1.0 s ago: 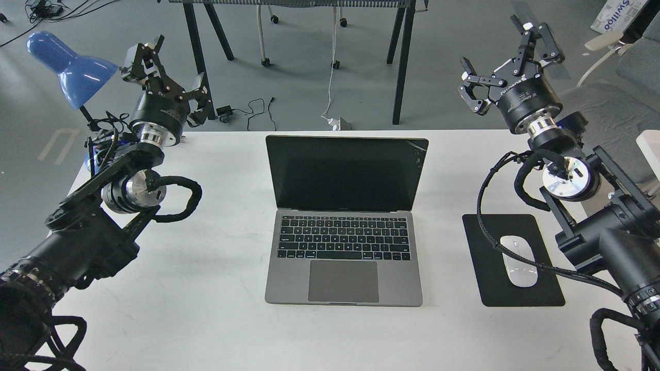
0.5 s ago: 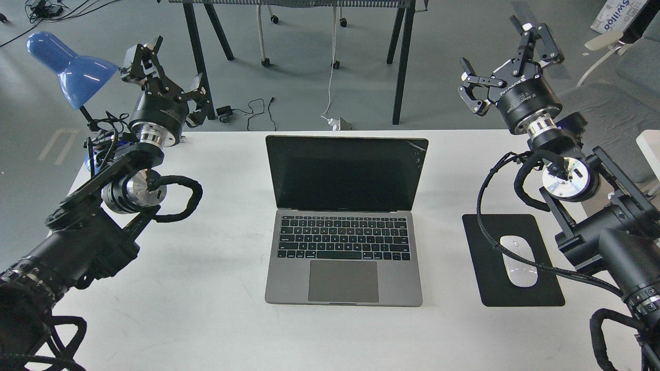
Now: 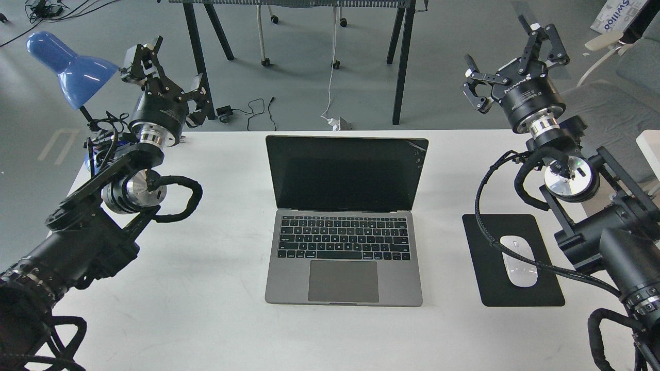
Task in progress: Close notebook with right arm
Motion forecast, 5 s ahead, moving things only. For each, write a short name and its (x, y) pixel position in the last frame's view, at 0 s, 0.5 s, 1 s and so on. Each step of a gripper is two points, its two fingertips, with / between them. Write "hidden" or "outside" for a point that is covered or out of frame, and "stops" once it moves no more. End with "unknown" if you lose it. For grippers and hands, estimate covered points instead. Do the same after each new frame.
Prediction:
grey laptop: (345, 221) (345, 221) (345, 221) (345, 221) (345, 224) (345, 235) (344, 250) (344, 257) stops
robot's right gripper: (521, 16)/(470, 52) outside/(451, 41) (441, 34)/(429, 80) (406, 60)/(403, 104) (395, 77)/(399, 120) (375, 111)/(388, 149) (355, 163)/(376, 194) (354, 209)/(380, 233) (358, 241)/(386, 261) (363, 257)/(393, 274) (355, 238)/(383, 257)

